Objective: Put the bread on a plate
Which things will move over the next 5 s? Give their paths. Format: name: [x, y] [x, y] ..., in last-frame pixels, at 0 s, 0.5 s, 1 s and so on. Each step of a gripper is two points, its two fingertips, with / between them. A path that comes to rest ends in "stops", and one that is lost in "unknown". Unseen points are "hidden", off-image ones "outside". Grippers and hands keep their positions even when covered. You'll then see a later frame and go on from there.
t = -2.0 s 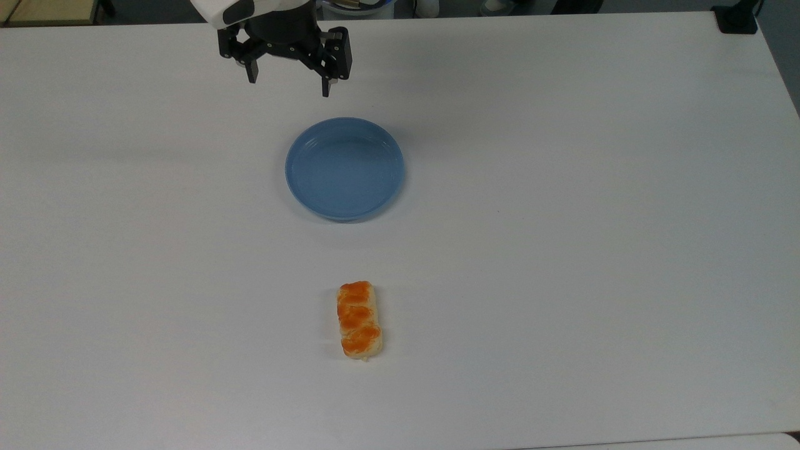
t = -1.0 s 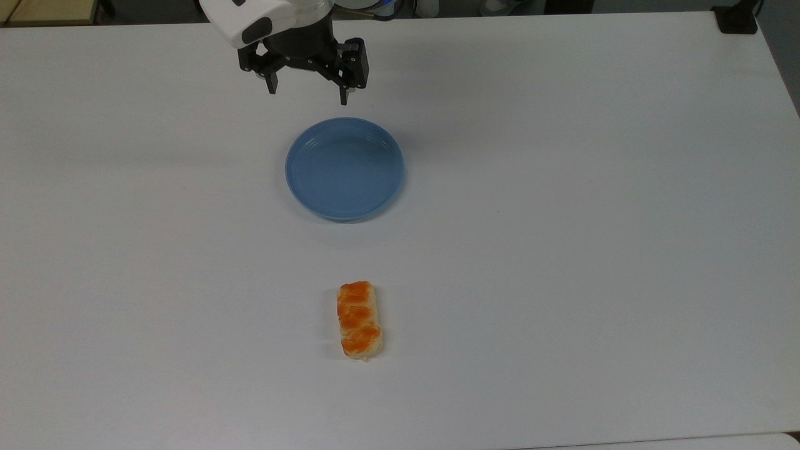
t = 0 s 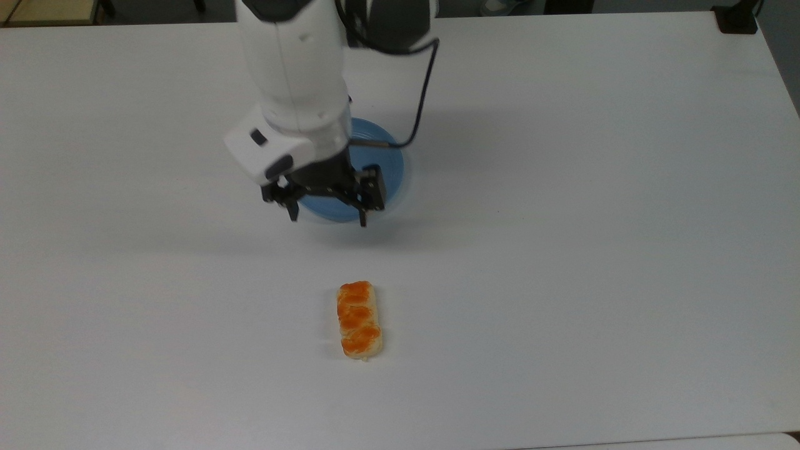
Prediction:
golden bread loaf: [359, 320] [359, 320] [359, 320] [365, 326] [361, 334] [359, 338] [359, 339] [359, 339] [360, 341] [360, 310] [360, 242]
gripper: [298, 217]/[362, 222] [317, 270]/[377, 274] [307, 295]/[365, 301] [326, 310]/[382, 318] [321, 311]/[378, 320] [312, 304]/[371, 315] [329, 306]/[388, 316] [332, 319]/[390, 328] [346, 324]/[385, 330] [347, 313]/[381, 318] [342, 232]/[381, 233]

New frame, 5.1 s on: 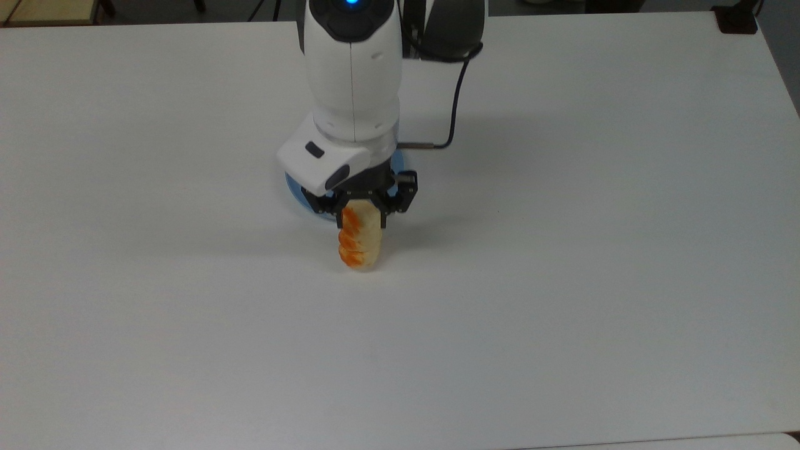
golden bread loaf: [360, 234] [374, 230] [459, 239] [467, 239] [469, 239] [469, 239] [475, 244] [459, 229] [388, 190] [356, 182] [346, 180]
gripper: [342, 224]/[381, 224] [338, 174]/[380, 169] [323, 188]/[382, 187] [364, 218]/[421, 224] [414, 228]/[471, 233] [444, 228]/[500, 232] [460, 237]/[493, 239] [464, 224]/[479, 224] [364, 178]/[381, 176] [337, 177]/[365, 176] [300, 157]/[357, 157]

